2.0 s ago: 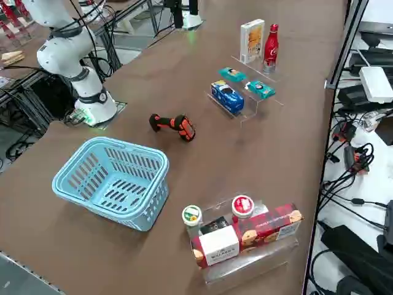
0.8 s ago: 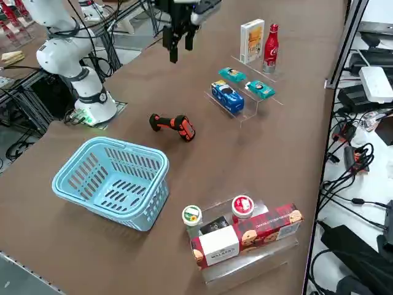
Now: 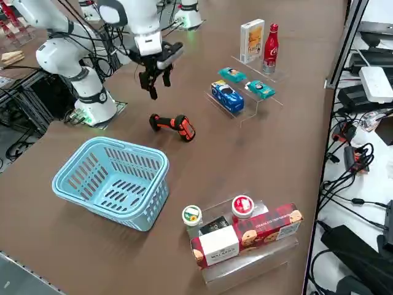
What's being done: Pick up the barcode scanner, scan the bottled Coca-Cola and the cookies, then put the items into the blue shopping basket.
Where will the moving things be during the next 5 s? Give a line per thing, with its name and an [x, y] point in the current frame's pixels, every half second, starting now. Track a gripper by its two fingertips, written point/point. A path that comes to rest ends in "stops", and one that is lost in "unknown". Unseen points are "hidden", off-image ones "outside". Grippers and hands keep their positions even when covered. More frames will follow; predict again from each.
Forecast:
orange and black barcode scanner: [174, 126] [174, 126] [174, 126] [174, 126] [176, 121] [178, 114] [190, 91] [211, 52] [221, 55] [230, 58] [234, 60]
gripper: [154, 100]/[168, 87] [157, 120]/[169, 106] [161, 127]/[172, 114] [165, 132]/[176, 119] [169, 131]/[174, 125] [171, 127]/[176, 121] [184, 92]/[189, 85] [205, 58]/[209, 48] [219, 60]/[221, 49] [225, 62]/[228, 52] [230, 64]/[232, 54]

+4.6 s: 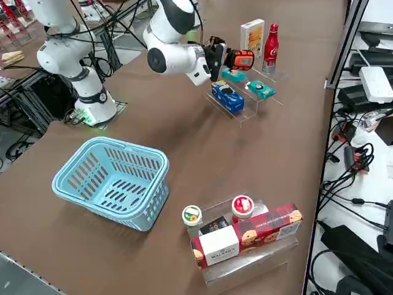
orange and black barcode scanner: [233, 58] [234, 60] [235, 62] [235, 62] [230, 56] [225, 56] [221, 55] [225, 53] [215, 67] [200, 85] [185, 103]
gripper: [227, 61]/[229, 51] [230, 65]/[232, 56] [232, 66]/[234, 56] [232, 64]/[234, 55] [224, 58]/[225, 48] [215, 59]/[216, 50] [217, 59]/[218, 50] [220, 56]/[221, 47] [215, 63]/[217, 53] [193, 91]/[196, 82] [180, 108]/[185, 101]

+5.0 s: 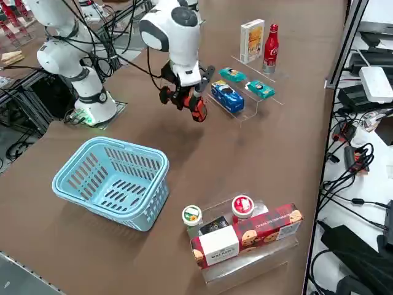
orange and black barcode scanner: [185, 103] [181, 114] [178, 122] [177, 125] stops
gripper: [180, 108]/[185, 101] [177, 123]/[182, 117] [174, 128]/[178, 122] [172, 130]/[177, 124] [171, 129]/[182, 116] [188, 80]/[198, 67] [227, 34]/[232, 20] [257, 30]/[257, 18] [265, 32]/[265, 20] [273, 36]/[272, 23] [277, 40]/[276, 28]

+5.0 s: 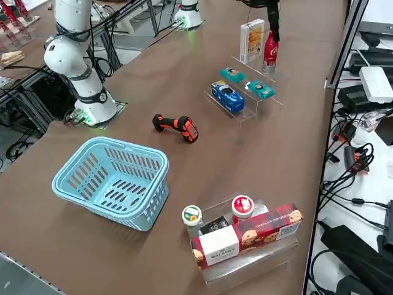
red Coca-Cola bottle: [271, 50] [271, 50] [271, 50] [268, 51] [262, 52] [256, 53] [232, 57] [183, 88] [134, 119] [119, 149] [116, 178]
gripper: [277, 40]/[276, 28] [277, 39]/[276, 28] [276, 40]/[275, 31] [276, 39]/[276, 34] [275, 39]/[274, 34] [262, 42]/[262, 37] [239, 43]/[238, 37] [190, 68]/[190, 60] [132, 108]/[133, 99] [100, 158]/[102, 148] [107, 182]/[108, 173]

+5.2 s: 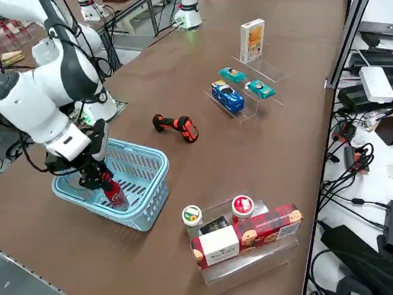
white and orange cookie box: [252, 41] [252, 41] [252, 41] [252, 41] [252, 41] [252, 41] [252, 41] [252, 41] [252, 41] [252, 42] [243, 43]
gripper: [110, 189]/[111, 179] [108, 193]/[111, 174] [118, 177]/[118, 153] [158, 119]/[153, 97] [209, 44]/[202, 31] [236, 16]/[231, 6] [258, 18]/[252, 9] [258, 21]/[251, 13] [257, 23]/[250, 16] [257, 29]/[250, 21] [255, 30]/[252, 27]

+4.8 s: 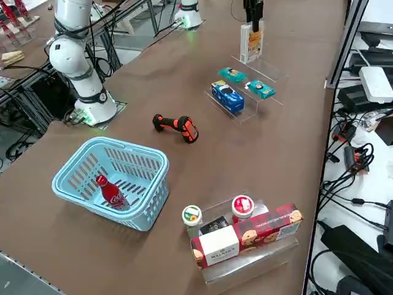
white and orange cookie box: [252, 42] [235, 43] [219, 45] [202, 46] [148, 96] [118, 135] [110, 162] [113, 176] [114, 178] stops
gripper: [256, 30]/[250, 24] [255, 30]/[252, 27] [250, 23]/[247, 19] [203, 33]/[202, 27] [139, 88]/[142, 81] [109, 133]/[113, 125] [104, 156]/[108, 148] [107, 171]/[111, 162] [108, 174]/[113, 164] [105, 171]/[117, 149] [122, 117]/[131, 95]

